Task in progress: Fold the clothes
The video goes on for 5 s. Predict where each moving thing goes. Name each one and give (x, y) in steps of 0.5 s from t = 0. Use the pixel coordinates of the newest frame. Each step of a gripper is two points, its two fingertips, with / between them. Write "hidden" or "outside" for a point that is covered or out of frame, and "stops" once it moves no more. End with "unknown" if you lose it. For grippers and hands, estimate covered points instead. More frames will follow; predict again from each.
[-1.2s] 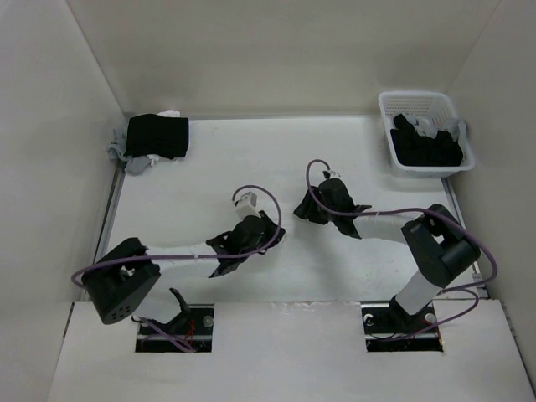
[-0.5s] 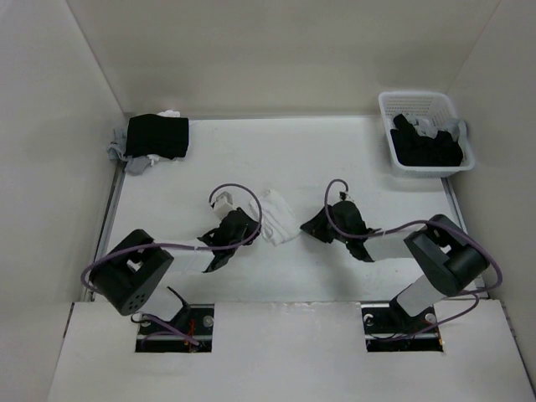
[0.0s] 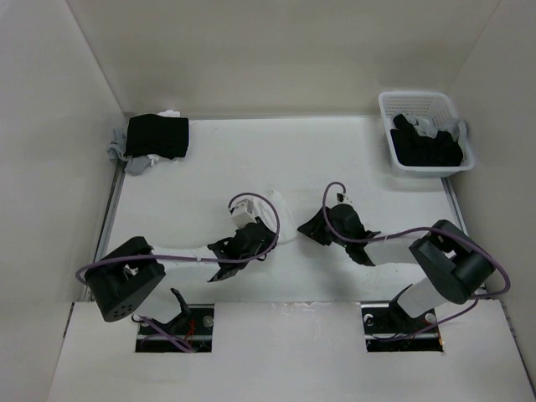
robot's left gripper: (273, 236)/(277, 235) (276, 236)/(280, 235) (281, 238)/(284, 237) (282, 238)/(284, 238) (277, 238)/(278, 237) (270, 236)/(273, 235) (269, 197)/(273, 195) (277, 194)/(280, 192) (270, 180)/(276, 177) (227, 200)/(238, 194) (207, 217)/(217, 210)
robot's right gripper: (298, 228)/(302, 231) (298, 229)/(302, 231) (298, 228)/(302, 231) (299, 229)/(300, 230) (300, 230)/(300, 231) (300, 226)/(307, 230) (296, 213)/(296, 213) (285, 238)/(285, 238) (281, 233)/(289, 235) (322, 186)/(338, 191) (336, 194)/(353, 203)

